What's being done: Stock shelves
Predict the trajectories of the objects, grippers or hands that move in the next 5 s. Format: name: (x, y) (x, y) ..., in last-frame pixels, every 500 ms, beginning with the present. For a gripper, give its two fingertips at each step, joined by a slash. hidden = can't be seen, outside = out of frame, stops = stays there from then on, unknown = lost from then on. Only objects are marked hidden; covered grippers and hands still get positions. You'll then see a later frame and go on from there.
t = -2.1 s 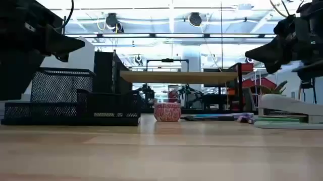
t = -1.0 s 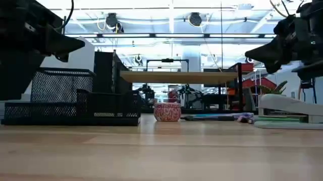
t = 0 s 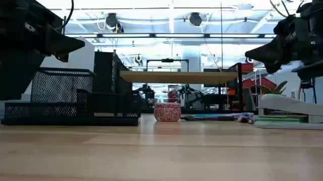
right gripper: (246, 54)/(246, 55) (246, 54)/(246, 55) (246, 54)/(246, 55) (246, 54)/(246, 55) (246, 54)/(246, 55) (246, 53)/(246, 54) outside (195, 41)/(196, 42) (190, 64)/(189, 64) (191, 87)/(190, 86) (191, 110)/(190, 109)

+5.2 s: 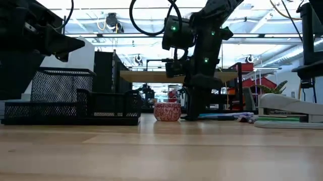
black pen: (208, 118) (213, 118) (234, 121) (247, 123) (243, 123) (242, 123) (241, 122) (236, 121) (179, 75) (117, 37) (89, 41)
pink pen: (243, 119) (250, 119) (253, 119) stops
black marker: (252, 121) (258, 120) (263, 119) (264, 119) (264, 119) (264, 119) (264, 119) (267, 120) stops
right gripper: (192, 120)/(191, 118) (195, 120)/(194, 118) (195, 102)/(194, 101) (210, 85)/(209, 84) (242, 96)/(228, 95) (249, 111)/(232, 109) (238, 124)/(227, 124) (225, 125)/(218, 124) (166, 66)/(164, 65) (112, 19)/(112, 20) (84, 23)/(85, 25)

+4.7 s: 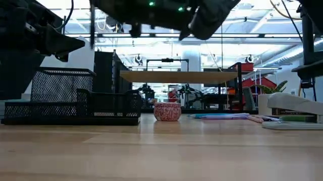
black pen: (92, 24) (87, 53) (92, 78) (84, 87) (81, 91) stops
pale lavender pen: (230, 116) (230, 116) (230, 116) (230, 116) (230, 116) (230, 116) (230, 116) (233, 116) (244, 117) stops
black marker: (267, 120) (267, 120) (267, 120) (267, 120) (267, 120) (267, 120) (267, 120) (267, 120) (263, 120) (261, 120) (256, 119)
black mesh desk organizer: (72, 98) (72, 98) (90, 99) stops
right gripper: (91, 3)/(92, 4) (79, 37)/(81, 38) (82, 62)/(85, 63) (113, 39)/(117, 45) (181, 57)/(181, 58) (222, 102)/(220, 100) (224, 118)/(222, 116) (228, 115)/(226, 114) (248, 105)/(243, 103) (257, 118)/(247, 114) (247, 115)/(237, 112)

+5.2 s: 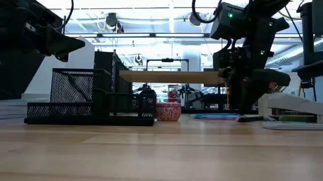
pink pen: (247, 119) (249, 119) (249, 119) (237, 106) (225, 92) (205, 72) (173, 41) (153, 15) (103, 17) (94, 70) (85, 90)
black marker: (253, 119) (262, 120) (263, 120) (253, 121) (242, 122) (236, 122) stops
right gripper: (242, 114)/(233, 111) (248, 121)/(238, 116) (248, 121)/(238, 117) (230, 105)/(223, 102) (212, 89)/(208, 87) (190, 65)/(188, 63) (161, 28)/(159, 27) outside outside (90, 51)/(91, 52) (91, 63)/(98, 66)

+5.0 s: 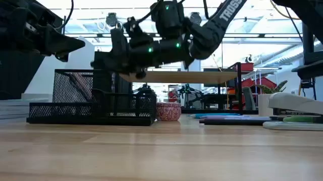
pale lavender pen: (247, 119) (247, 119) (247, 119) (247, 119) (222, 99) (196, 80) (170, 60) (123, 30) (92, 52) (90, 80) (85, 87)
right gripper: (91, 63)/(98, 66) (165, 76)/(163, 76) (238, 89)/(228, 86) (237, 120)/(228, 118) (210, 97)/(203, 95) (183, 74)/(179, 72) (156, 51)/(155, 50) (117, 14)/(118, 16) (84, 35)/(85, 36) (84, 63)/(83, 66) (102, 56)/(93, 63)

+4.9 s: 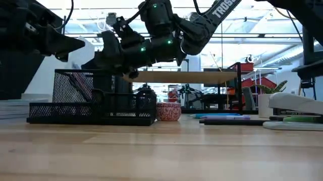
black marker: (236, 122) (236, 122) (236, 122) (236, 122) (236, 122) (235, 120) (229, 108) (192, 103) (170, 121) (170, 121) (173, 121)
right gripper: (94, 60)/(82, 67) (138, 49)/(142, 54) (212, 82)/(209, 82) (218, 102)/(213, 101) (213, 125)/(210, 122) (209, 122)/(207, 120) (202, 107)/(200, 105) (178, 78)/(177, 76) (170, 76)/(168, 74) (167, 111)/(160, 107) (161, 125)/(155, 121)

